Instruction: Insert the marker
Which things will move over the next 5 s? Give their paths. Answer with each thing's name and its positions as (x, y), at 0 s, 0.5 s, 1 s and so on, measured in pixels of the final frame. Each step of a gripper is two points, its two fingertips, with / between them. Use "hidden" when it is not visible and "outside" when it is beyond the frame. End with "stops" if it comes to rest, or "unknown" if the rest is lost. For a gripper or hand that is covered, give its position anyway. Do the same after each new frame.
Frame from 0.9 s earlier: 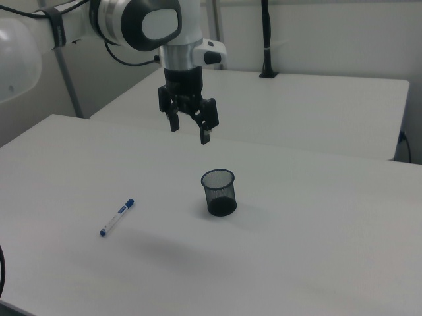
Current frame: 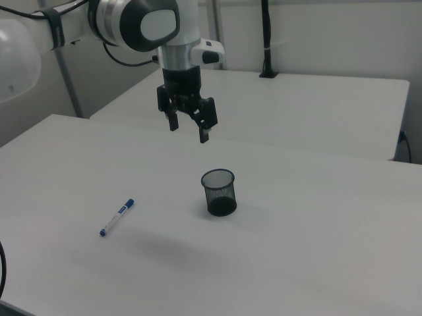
blue and white marker: (117, 217) (117, 217) (117, 217) (117, 217) (117, 217) (117, 217) (117, 217) (117, 217) (117, 217) (116, 218) (125, 204)
gripper: (204, 141)/(177, 131) (199, 144)/(172, 134) (192, 148)/(160, 140) (181, 146)/(153, 137) (159, 157)/(134, 150) (143, 181)/(120, 176) (137, 195)/(118, 191) (135, 200)/(122, 197) (134, 205)/(121, 203) (129, 206)/(125, 205) (129, 205)/(125, 205)

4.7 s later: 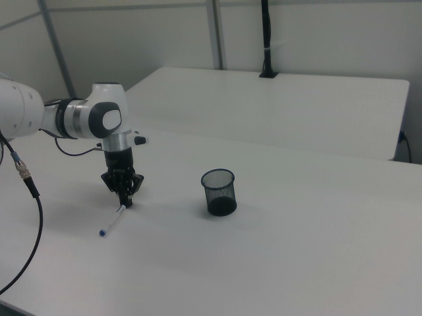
blue and white marker: (115, 218) (136, 190) (156, 163) (178, 136) (209, 128) (218, 142) (226, 157) (229, 167) (226, 174) (224, 180) (222, 184)
gripper: (129, 206)/(125, 205) (130, 194)/(126, 193) (149, 148)/(144, 147) (191, 120)/(186, 119) (222, 107)/(218, 105) (237, 118)/(233, 117) (241, 136)/(236, 135) (240, 146)/(236, 145) (239, 154)/(235, 153) (241, 160)/(227, 156) (241, 163)/(217, 155)

